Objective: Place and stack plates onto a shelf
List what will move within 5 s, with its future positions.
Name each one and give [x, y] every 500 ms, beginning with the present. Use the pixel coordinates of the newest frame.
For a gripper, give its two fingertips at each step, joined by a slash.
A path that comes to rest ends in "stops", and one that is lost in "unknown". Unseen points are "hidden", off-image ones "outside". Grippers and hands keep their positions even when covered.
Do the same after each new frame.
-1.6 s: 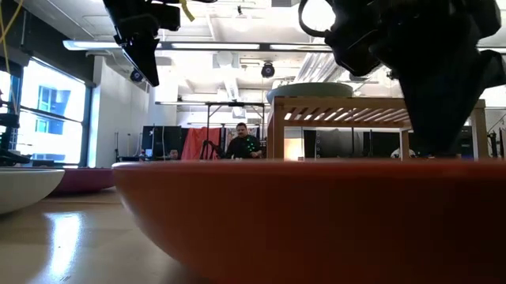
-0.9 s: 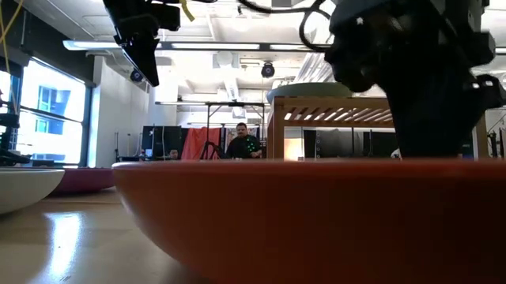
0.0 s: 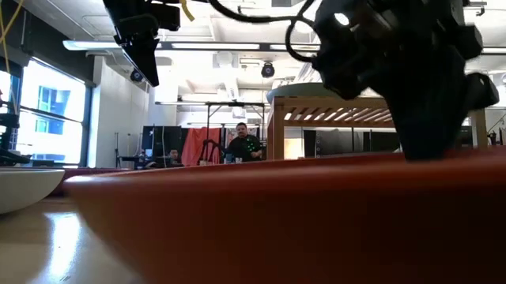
red-orange plate: [313, 221] [308, 158] [303, 94] [298, 31] [302, 49] [306, 68] [310, 87] stops
robot's left gripper: [156, 85]/[157, 85] [156, 85]/[157, 85] [156, 85]/[157, 85] [157, 85]/[157, 85] [160, 84]/[161, 84] [164, 84]/[165, 84] [163, 88]/[165, 88] [164, 89]/[167, 89] [164, 90]/[167, 89] [141, 106]/[146, 103] [114, 118]/[119, 115]
robot's right gripper: [430, 175]/[430, 175] [429, 89]/[429, 89] [381, 38]/[381, 38] [332, 21]/[332, 21] [337, 43]/[337, 43] [333, 68]/[333, 68] [334, 84]/[334, 84] [335, 87]/[336, 88] [330, 75]/[335, 80] [312, 35]/[317, 42] [304, 25]/[311, 33]

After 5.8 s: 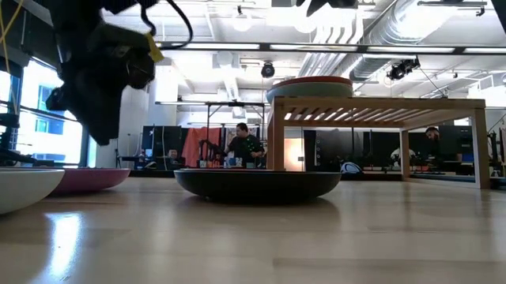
purple plate: [67, 181] [69, 176] [70, 172] [74, 170] [92, 158] [128, 122] [166, 85] [204, 48] [222, 34] [229, 29] [231, 28]
robot's left gripper: [106, 145]/[113, 140] [104, 174]/[111, 172] [100, 189]/[106, 189] [103, 183]/[104, 183] [74, 151]/[74, 151] [92, 105]/[92, 105] [129, 67]/[129, 67] [156, 44]/[156, 44] [180, 36]/[180, 36] [189, 31]/[189, 31] [193, 31]/[193, 31]
robot's right gripper: [300, 7]/[307, 16] [300, 6]/[307, 15] [300, 6]/[307, 15] [300, 6]/[306, 15] [300, 6]/[306, 15] [300, 3]/[306, 12] [291, 11]/[300, 19] [273, 24]/[282, 32] [267, 23]/[276, 31] [268, 24]/[276, 31] [272, 28]/[273, 28]

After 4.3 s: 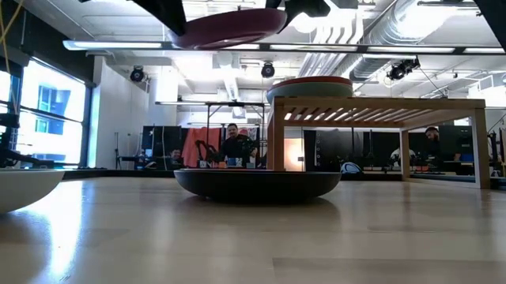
purple plate: [228, 29] [230, 28] [232, 29] [239, 29] [254, 42] [274, 57] [289, 64] [303, 70] [308, 74] [308, 78] [309, 81]
robot's left gripper: [185, 33]/[185, 33] [193, 32]/[193, 32] [193, 37]/[193, 37] [199, 42]/[191, 45] [209, 23]/[204, 28] [207, 28]/[205, 33] [198, 51]/[198, 55] [192, 59]/[193, 63] stops
robot's right gripper: [267, 24]/[276, 32] [272, 27]/[273, 28] [272, 28]/[272, 28] [277, 30]/[277, 30] [289, 43]/[289, 43] [299, 60]/[299, 60] [315, 69]/[315, 69] [321, 72]/[321, 72] [324, 83]/[324, 83] [322, 84]/[323, 86] [324, 79]/[328, 83]

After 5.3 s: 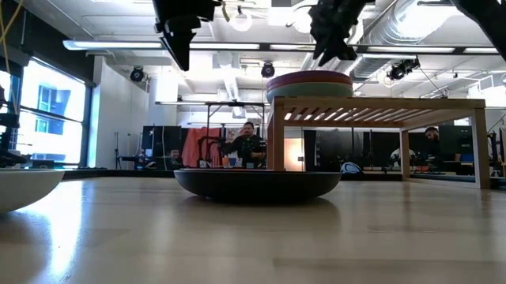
robot's left gripper: [184, 69]/[186, 71] [161, 93]/[162, 95] [137, 112]/[137, 114] [141, 118]/[139, 119] [142, 118]/[140, 119] [142, 118]/[140, 120] [148, 119]/[146, 120] [151, 119]/[150, 120] stops
robot's right gripper: [314, 59]/[318, 64] [299, 34]/[303, 41] [294, 1]/[301, 10] outside outside outside outside outside outside outside outside

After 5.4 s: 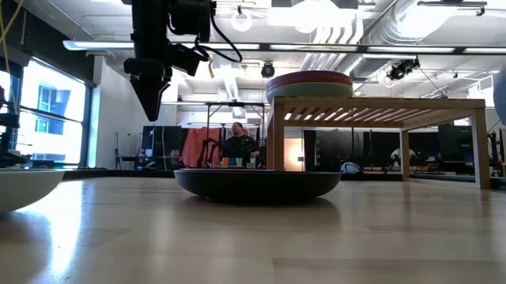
blue plate: [502, 96] [471, 73] [446, 58] [425, 49] [404, 40] [397, 44] [402, 68] [403, 83] [399, 85] [401, 85] [402, 88]
robot's left gripper: [155, 119]/[153, 120] [155, 119]/[153, 120] [155, 119]/[153, 120] [155, 119]/[153, 120] [166, 118]/[165, 120] stops
robot's right gripper: outside outside outside [369, 11]/[369, 11] [381, 11]/[381, 11] [385, 28]/[385, 28] [397, 58]/[397, 58] [410, 80]/[410, 80] stops

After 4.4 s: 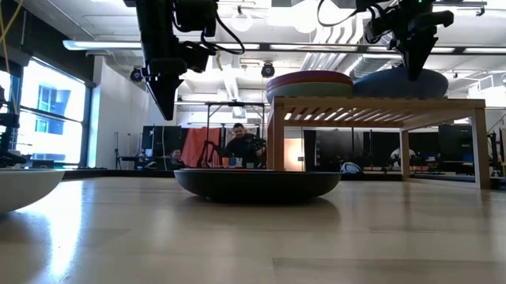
pink plate: hidden hidden hidden hidden hidden hidden hidden hidden [214, 169] [198, 147] [190, 113]
robot's left gripper: [168, 118]/[169, 119] [168, 118]/[169, 119] [167, 119]/[169, 120] [173, 119]/[172, 118] [184, 130]/[182, 131] [188, 145]/[182, 148] [194, 166]/[188, 169] [193, 178]/[188, 182] [188, 175]/[188, 175] [179, 146]/[179, 146] [162, 108]/[162, 109]
robot's right gripper: [412, 81]/[412, 81] [412, 83]/[412, 83] [410, 84]/[409, 84] [381, 41]/[382, 42] [375, 23]/[377, 25] [375, 23]/[376, 25] [375, 23]/[376, 25] [373, 22]/[375, 25] [372, 22]/[374, 24] [370, 23]/[372, 25] [371, 17]/[374, 20]

